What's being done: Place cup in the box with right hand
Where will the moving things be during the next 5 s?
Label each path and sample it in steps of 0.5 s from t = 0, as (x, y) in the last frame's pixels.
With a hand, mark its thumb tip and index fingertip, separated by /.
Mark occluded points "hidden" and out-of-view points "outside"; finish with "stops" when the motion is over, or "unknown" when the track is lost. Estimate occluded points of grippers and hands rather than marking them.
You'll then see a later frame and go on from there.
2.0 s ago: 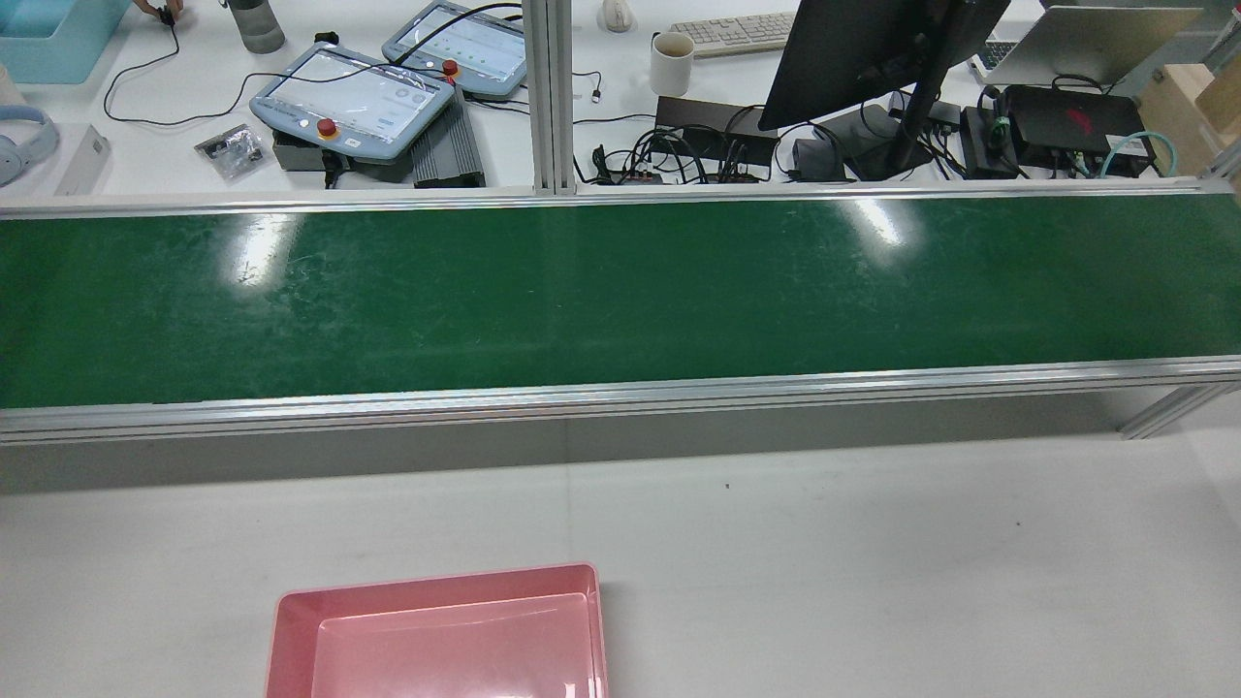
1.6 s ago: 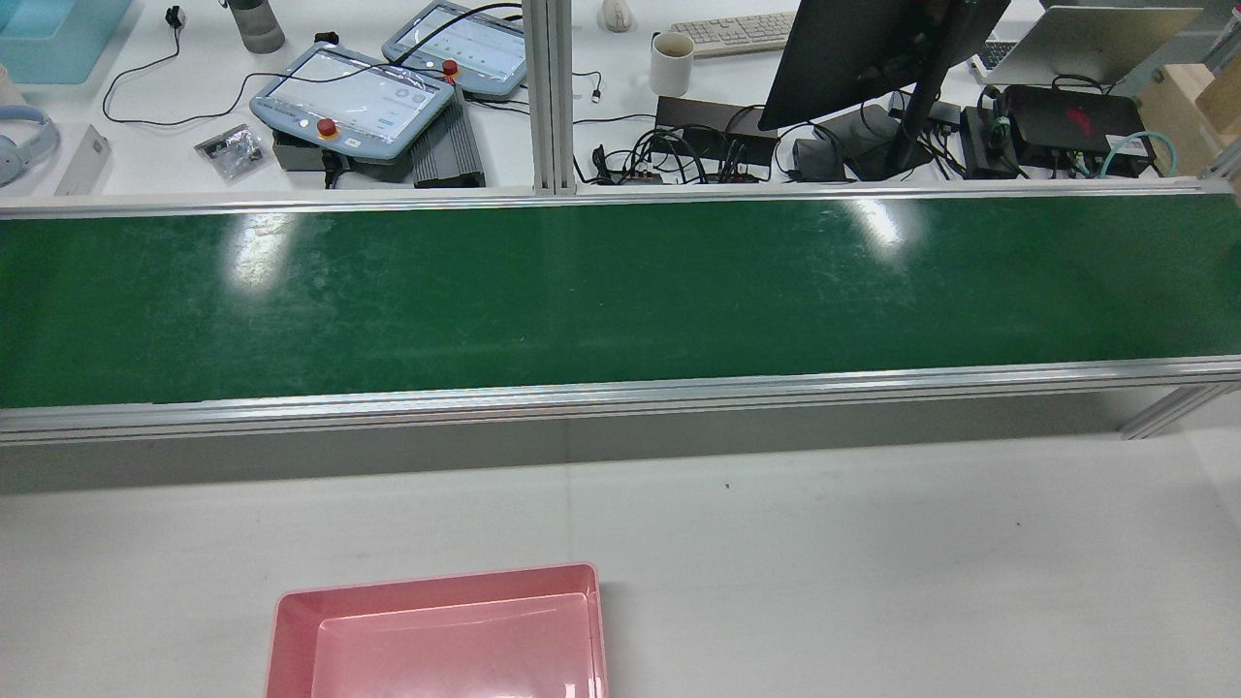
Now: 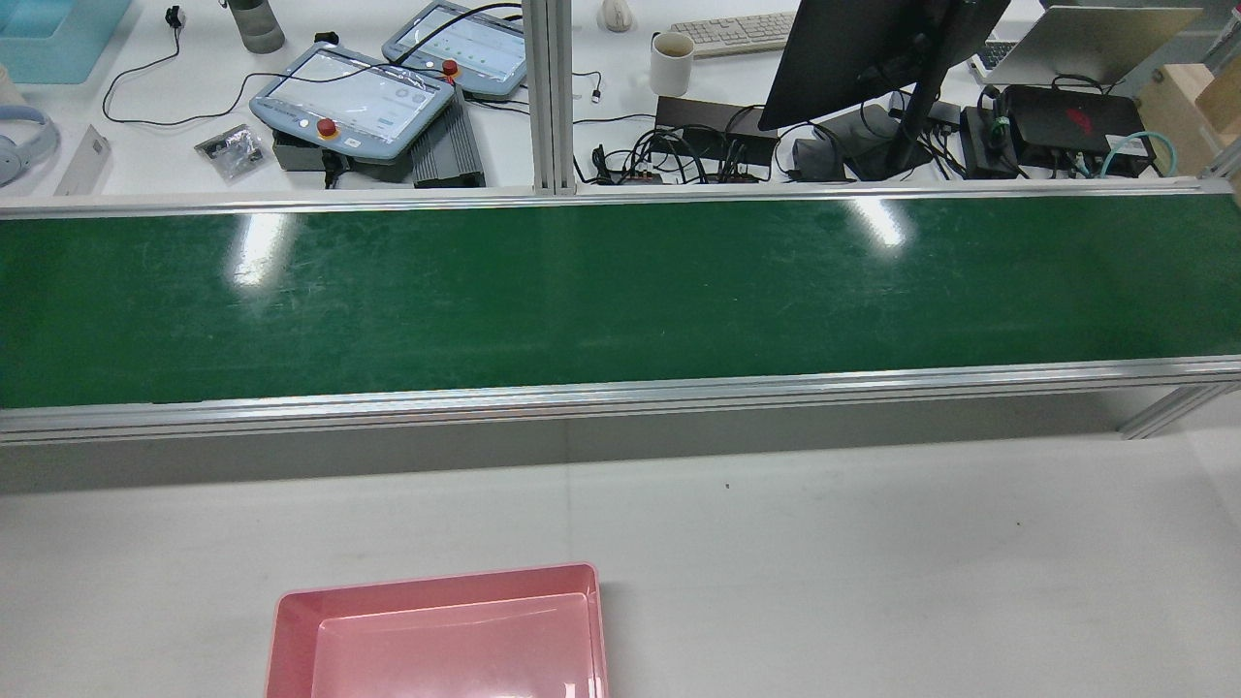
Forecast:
light blue plastic cup: hidden hidden (2, 282) (30, 275) (73, 273) (121, 271) (175, 269) (225, 267) (277, 265) (329, 264) (380, 262)
robot hand: outside outside outside outside outside outside outside outside (1210, 122)/(1176, 36) (1118, 127)/(1101, 19) (1090, 147)/(1069, 44)

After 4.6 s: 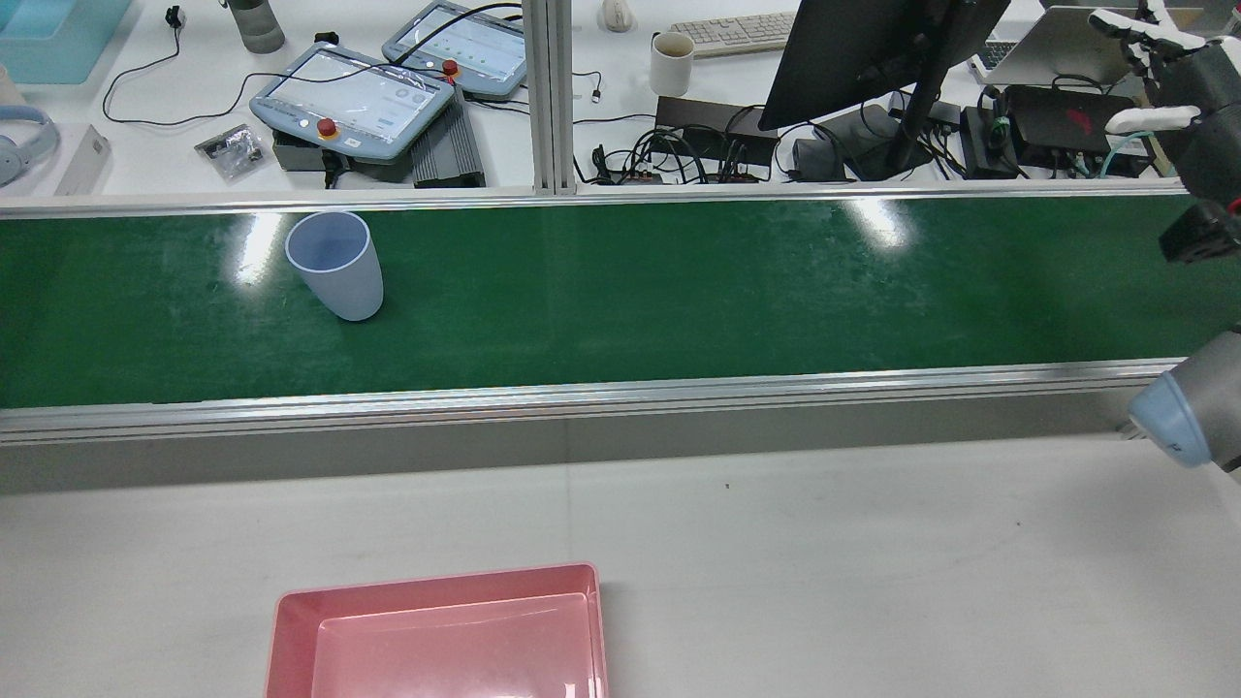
light blue plastic cup: (335, 264) (386, 261) (437, 259) (489, 257) (540, 256) (590, 255) (640, 253) (688, 252) (737, 251) (785, 250) (834, 249)
robot hand: (1107, 128)/(1092, 17) (1088, 150)/(1066, 47) (1068, 172)/(1040, 77) (1007, 204)/(984, 112) (940, 231)/(926, 144) (910, 239)/(897, 156) (881, 247)/(869, 163) (878, 244)/(865, 161) (874, 250)/(860, 166) (864, 264)/(849, 178) (853, 279)/(837, 190)

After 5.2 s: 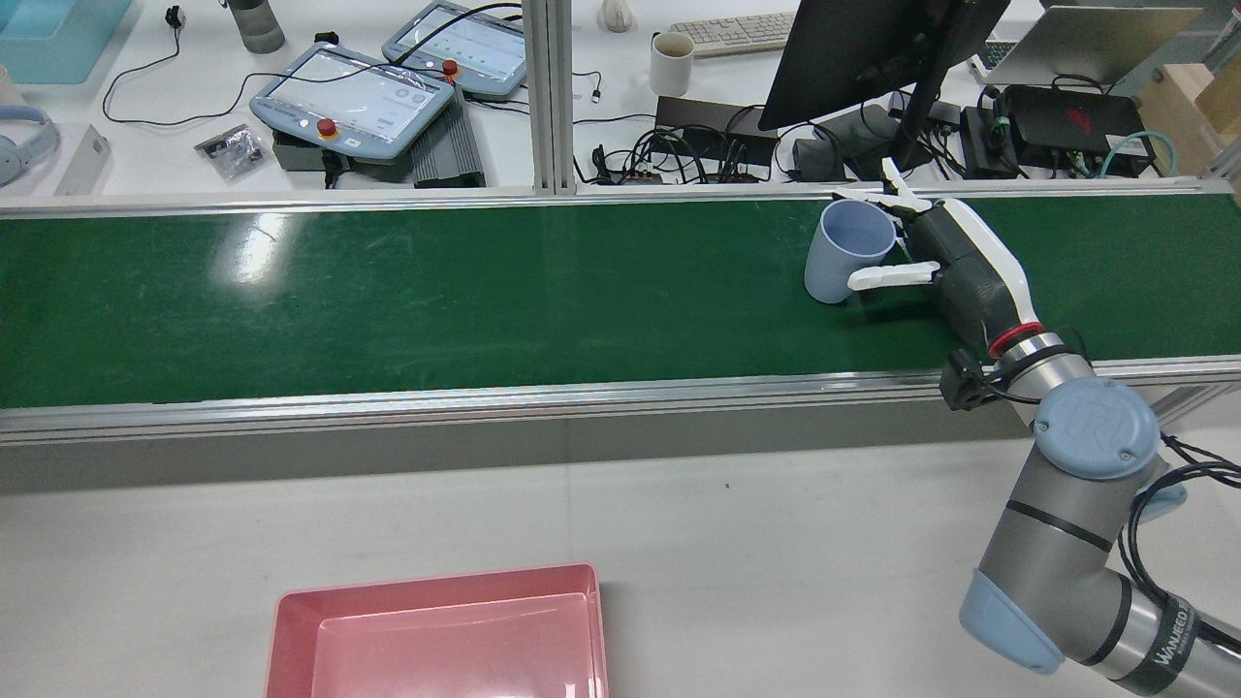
light blue plastic cup: (849, 248) (867, 248) (857, 218) (840, 181) (669, 315) (564, 456) (522, 541) (514, 557) (520, 562) (527, 567) (533, 577)
robot hand: (849, 283)/(834, 194) (848, 256)/(829, 220) (830, 224)/(826, 181) (809, 192)/(823, 127) (629, 353)/(609, 289) (533, 526)/(508, 444) (493, 624)/(489, 500) (487, 638)/(452, 535) (492, 643)/(455, 537) (498, 647)/(457, 539) (509, 667)/(461, 546)

